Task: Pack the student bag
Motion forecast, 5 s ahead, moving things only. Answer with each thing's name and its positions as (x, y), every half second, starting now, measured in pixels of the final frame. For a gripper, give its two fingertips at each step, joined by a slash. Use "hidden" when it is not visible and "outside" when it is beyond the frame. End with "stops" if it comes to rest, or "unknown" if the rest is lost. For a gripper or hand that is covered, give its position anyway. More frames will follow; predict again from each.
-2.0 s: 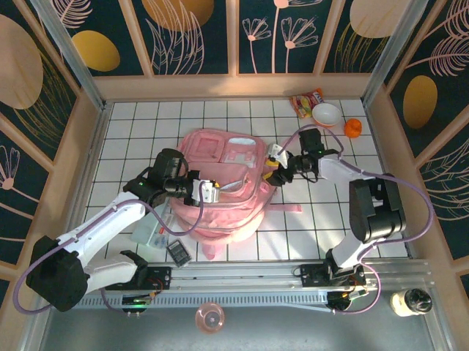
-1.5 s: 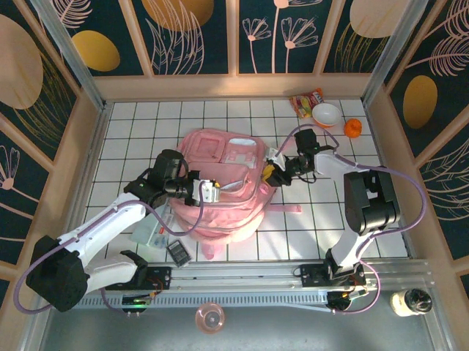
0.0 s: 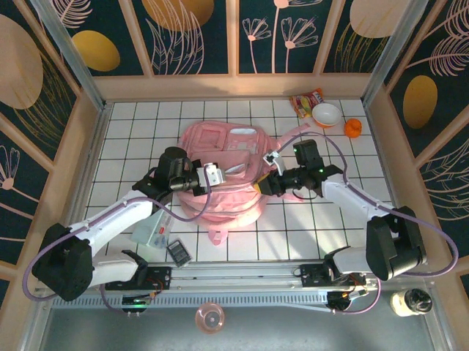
pink backpack: (224, 175) (228, 172) (233, 167) (235, 165) (236, 161) (235, 157) (231, 153) (232, 152) (233, 152) (237, 157) (240, 164)
robot's left gripper: (223, 174)/(223, 174) (224, 170)/(224, 170) (237, 159)/(238, 159) (234, 155)/(234, 155) (239, 151)/(239, 151) (244, 146)/(245, 146) (241, 133)/(241, 133) (243, 126)/(243, 126) (245, 126)/(245, 126) (241, 139)/(242, 139) (245, 152)/(245, 152)
robot's right gripper: (254, 187)/(256, 185) (255, 185)/(255, 185) (253, 181)/(253, 181) (263, 164)/(263, 164) (257, 166)/(257, 166) (257, 164)/(257, 164) (254, 151)/(254, 151) (247, 156)/(247, 156) (252, 162)/(261, 168) (264, 145)/(271, 155) (251, 145)/(258, 158)

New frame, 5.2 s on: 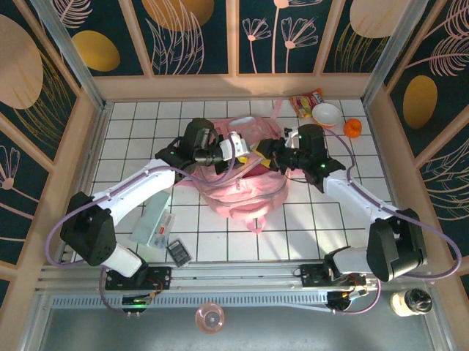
pink backpack: (240, 166) (239, 165) (237, 164) (237, 163) (239, 163) (250, 166) (253, 167) (255, 168) (255, 171) (250, 166) (248, 165)
robot's left gripper: (244, 150)/(246, 159) (213, 152)/(225, 159) (214, 187)/(226, 188) (224, 182)/(233, 182) (224, 181)/(224, 181) (217, 180)/(218, 180) (225, 177)/(225, 177) (209, 162)/(210, 162) (186, 154)/(201, 153) (171, 162)/(190, 158) (154, 174)/(176, 182)
robot's right gripper: (253, 150)/(256, 156) (252, 154)/(253, 155) (246, 154)/(247, 155) (246, 154)/(246, 155) (248, 154)/(249, 155) (261, 143)/(266, 152) (246, 157)/(246, 157) (258, 147)/(258, 148) (259, 140)/(260, 141) (245, 138)/(245, 139) (245, 139)/(245, 139)

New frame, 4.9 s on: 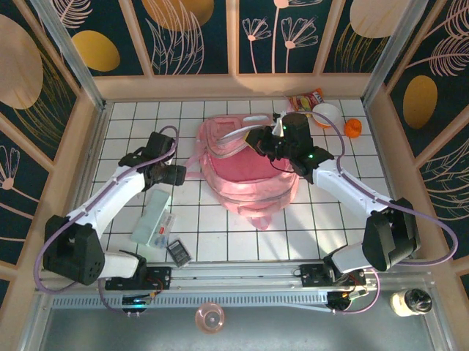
light blue pencil case: (151, 217) (151, 217) (159, 208) (179, 184) (199, 177) (206, 176) (208, 174) (230, 156) (280, 141) (308, 141) (319, 149)
robot's left gripper: (155, 170)/(178, 175) (146, 190)/(170, 198) (156, 196)/(171, 201) (164, 159)/(179, 159) (187, 161)/(194, 151) (191, 165)/(194, 152) (191, 167)/(191, 155) (187, 162)/(190, 146) (222, 159)/(238, 168) (240, 161)/(248, 182) (244, 165)/(244, 165)
robot's right gripper: (245, 139)/(245, 139) (245, 141)/(246, 142) (244, 140)/(248, 144) (255, 151)/(269, 157) (237, 178)/(253, 170) (220, 190)/(232, 178) (220, 190)/(229, 182) (232, 182)/(236, 178) (303, 147)/(307, 149) (306, 150)/(309, 153) (319, 156)/(322, 159)

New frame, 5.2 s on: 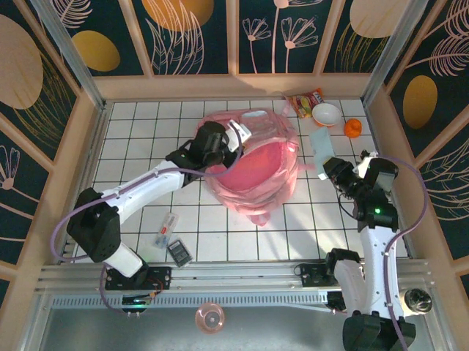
light blue pencil case: (323, 153) (276, 169) (242, 162) (227, 151) (227, 152) hidden hidden hidden hidden hidden hidden
small clear stationery case with red label: (166, 230) (166, 230) (166, 230) (166, 230) (166, 230) (166, 230) (166, 230) (165, 230) (165, 223) (166, 214) (169, 215)
robot's left gripper: (240, 143)/(241, 143) (240, 127)/(240, 127) (243, 128)/(243, 128) (245, 128)/(245, 128) (240, 126)/(240, 126) (222, 144)/(238, 152) (177, 208)/(196, 206) (165, 222)/(187, 217) (164, 217)/(181, 213) (164, 203)/(183, 195) (158, 212)/(176, 206)
robot's right gripper: (325, 162)/(328, 166) (287, 177)/(289, 180) (251, 170)/(253, 174) (229, 148)/(232, 156) (250, 159)/(257, 170) (276, 147)/(286, 155) (270, 156)/(282, 162) (267, 160)/(279, 165) stops

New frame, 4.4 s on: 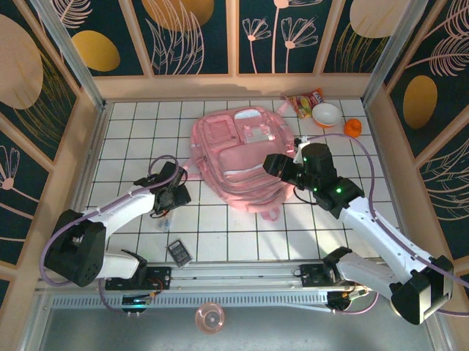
small clear stationery case with red label: (166, 214) (168, 215) (176, 207) (190, 191) (196, 192) (205, 183) (245, 154) (310, 151) (308, 157) (280, 167) (253, 163)
robot's left gripper: (165, 205)/(183, 198) (157, 212)/(176, 205) (165, 208)/(174, 204) (186, 184)/(191, 178) (190, 187)/(190, 180) (191, 187)/(190, 178) (196, 152)/(207, 142) (244, 161)/(259, 179) (251, 166)/(252, 168) (243, 137)/(244, 138) (245, 137)/(245, 138)
robot's right gripper: (265, 161)/(277, 166) (265, 161)/(277, 166) (265, 161)/(277, 166) (230, 184)/(243, 185) (201, 198)/(215, 195) (200, 194)/(205, 192) (250, 162)/(254, 163) (311, 157)/(313, 160) (309, 164)/(311, 166) (285, 173)/(286, 175) (254, 164)/(255, 167)

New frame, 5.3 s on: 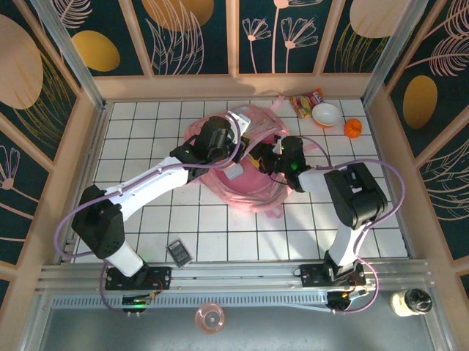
pink backpack: (240, 157) (240, 158) (240, 158) (240, 158) (240, 158) (240, 158) (240, 158) (240, 158) (237, 149) stops
robot's left gripper: (245, 137)/(246, 137) (239, 130)/(251, 139) (183, 147)/(198, 148) (200, 165)/(211, 162) (202, 165)/(212, 164) (204, 165)/(209, 166) (195, 164)/(206, 164) (195, 147)/(202, 143) (202, 177)/(203, 177) (184, 126)/(198, 121) (198, 135)/(208, 131)
robot's right gripper: (246, 150)/(250, 158) (268, 157)/(275, 165) (262, 164)/(276, 162) (254, 174)/(267, 168) (251, 176)/(264, 170) (245, 182)/(257, 175) (239, 177)/(251, 171) (258, 183)/(270, 187) (266, 160)/(278, 163) (266, 155)/(277, 158) (265, 163)/(274, 167)

